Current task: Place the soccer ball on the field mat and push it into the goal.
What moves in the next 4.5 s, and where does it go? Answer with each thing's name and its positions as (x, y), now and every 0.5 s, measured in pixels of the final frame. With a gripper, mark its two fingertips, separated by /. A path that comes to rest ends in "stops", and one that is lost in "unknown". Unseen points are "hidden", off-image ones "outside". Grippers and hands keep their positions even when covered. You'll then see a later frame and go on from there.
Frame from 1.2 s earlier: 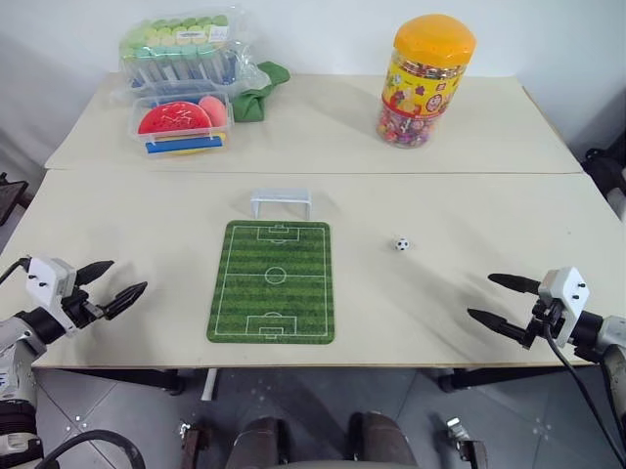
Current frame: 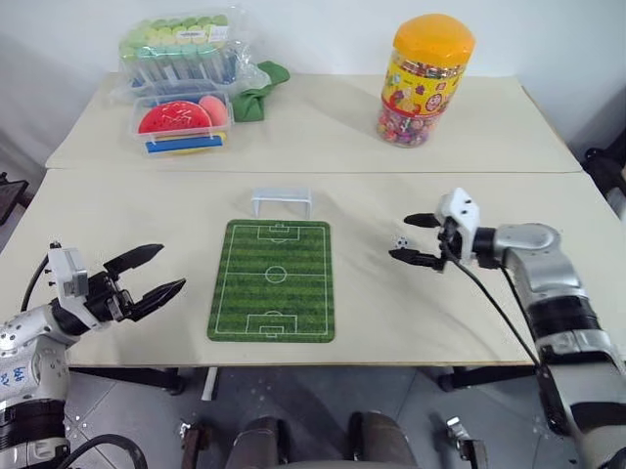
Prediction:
small soccer ball: (402, 244) (400, 245) (359, 266) (259, 320) (263, 318) (268, 315) (275, 313) hidden (272, 268) (264, 203)
left gripper: (164, 245)/(186, 279) (161, 258)/(184, 293) (159, 274)/(179, 312) (166, 301)/(177, 344) (169, 301)/(180, 345) (172, 297)/(182, 342) (174, 291)/(184, 336) (173, 298)/(183, 343) (172, 290)/(182, 334) (171, 272)/(183, 316)
right gripper: (403, 220)/(388, 252) (391, 233)/(383, 253) (346, 262)/(345, 276) (246, 315)/(248, 332) (249, 310)/(252, 336) (249, 300)/(252, 332) (243, 284)/(246, 318) (258, 327)/(259, 331) (281, 280)/(282, 284) (303, 197)/(304, 200)

